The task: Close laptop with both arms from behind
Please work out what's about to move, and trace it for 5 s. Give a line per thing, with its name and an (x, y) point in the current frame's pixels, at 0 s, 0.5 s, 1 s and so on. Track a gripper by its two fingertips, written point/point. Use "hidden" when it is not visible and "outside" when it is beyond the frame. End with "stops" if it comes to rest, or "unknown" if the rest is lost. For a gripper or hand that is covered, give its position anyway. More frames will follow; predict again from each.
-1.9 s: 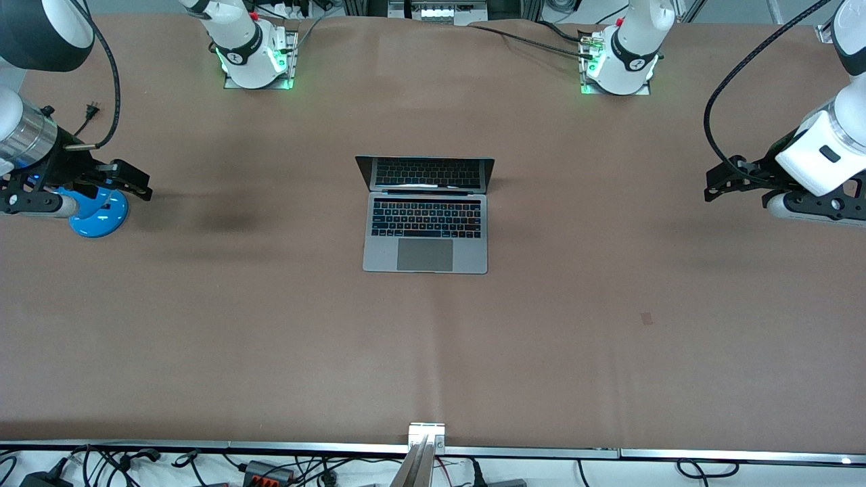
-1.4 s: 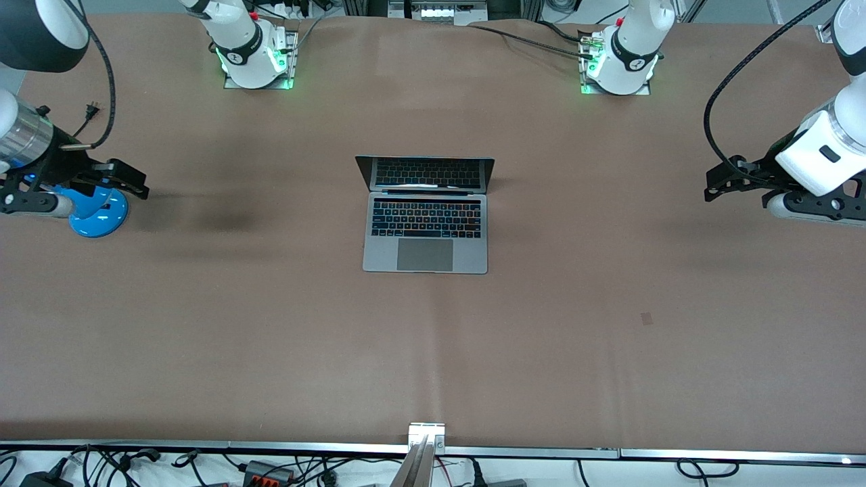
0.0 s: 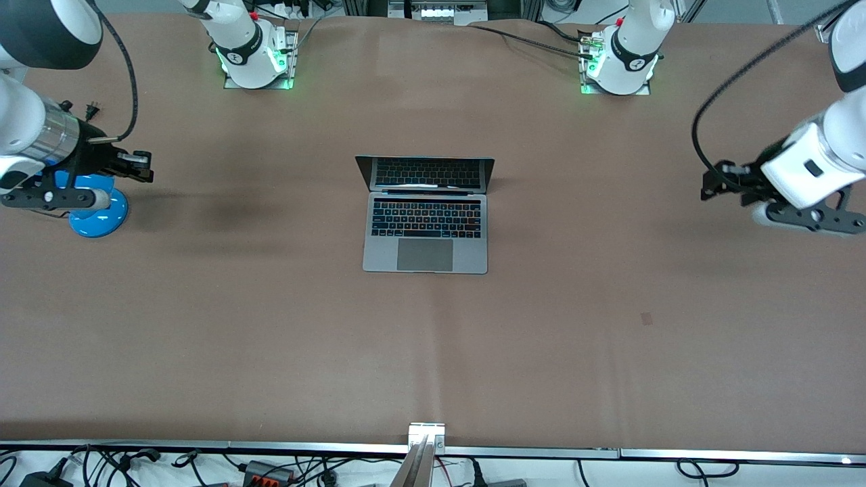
robot's left gripper: (701, 195)/(739, 201) (661, 172)/(662, 172) (613, 162)/(613, 162) (543, 151)/(544, 151) (504, 138)/(505, 138) (492, 137)/(493, 137) (482, 144)/(482, 144) (476, 156)/(476, 156) (472, 170)/(472, 170) (469, 185)/(470, 185) (469, 206)/(470, 206)
robot's right gripper: (146, 178)/(153, 178) (176, 153)/(176, 153) (214, 132)/(215, 132) (271, 113)/(271, 113) (315, 110)/(316, 110) (348, 121)/(348, 121) (360, 138)/(360, 138) (375, 154)/(375, 154) (384, 169)/(385, 168) (390, 182)/(390, 182) (391, 201)/(391, 201)

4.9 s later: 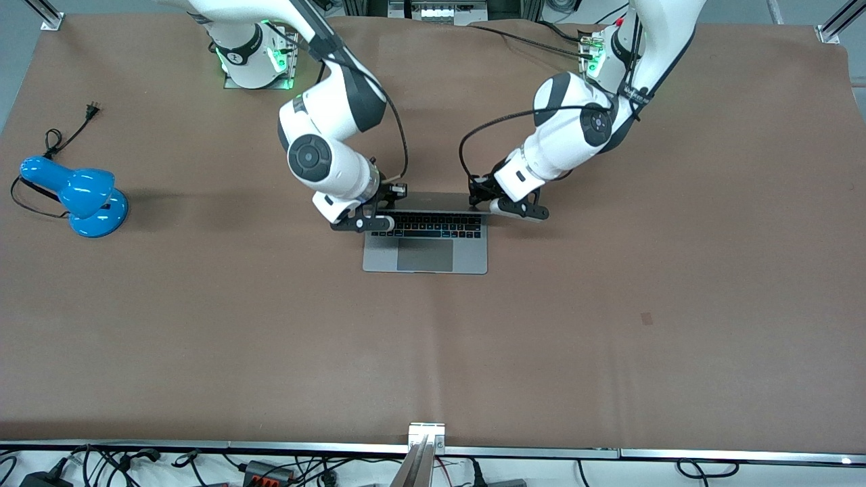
robot's left gripper: (469, 202)/(469, 202) (468, 224)/(469, 224) (462, 238)/(463, 238) (461, 246)/(461, 246) (460, 248)/(460, 248) (460, 249)/(461, 249) (462, 248)/(463, 248) (505, 242)/(505, 242) (561, 241)/(563, 242) (603, 232)/(635, 242) (663, 217)/(720, 226)
robot's right gripper: (391, 198)/(392, 198) (391, 211)/(392, 211) (389, 221)/(389, 221) (389, 230)/(389, 230) (390, 235)/(390, 235) (386, 242)/(387, 242) (314, 244)/(315, 244) (204, 224)/(204, 224) (133, 217)/(134, 217) (102, 220)/(131, 213) (67, 229)/(119, 216)

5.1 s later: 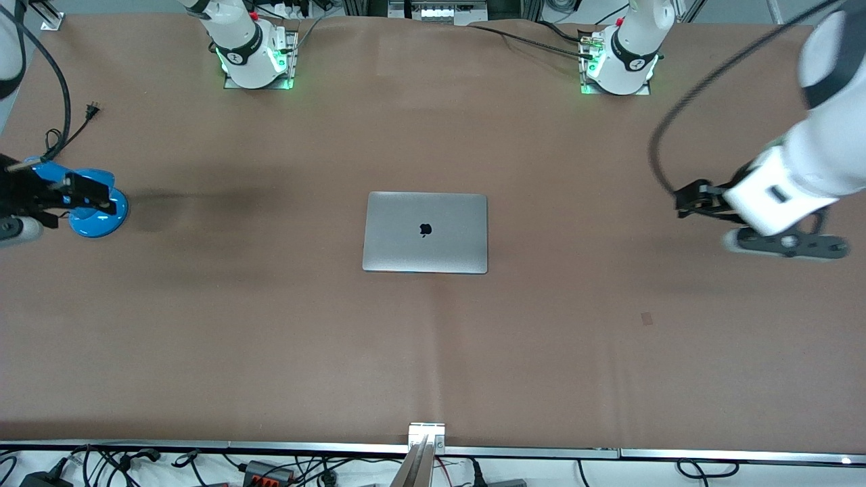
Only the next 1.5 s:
robot's left gripper: (679, 213)/(737, 219) (716, 190)/(772, 190) (701, 179)/(755, 179) (700, 184)/(753, 183)
robot's right gripper: (61, 223)/(114, 210) (59, 193)/(113, 183) (67, 188)/(119, 177) (70, 192)/(121, 182)

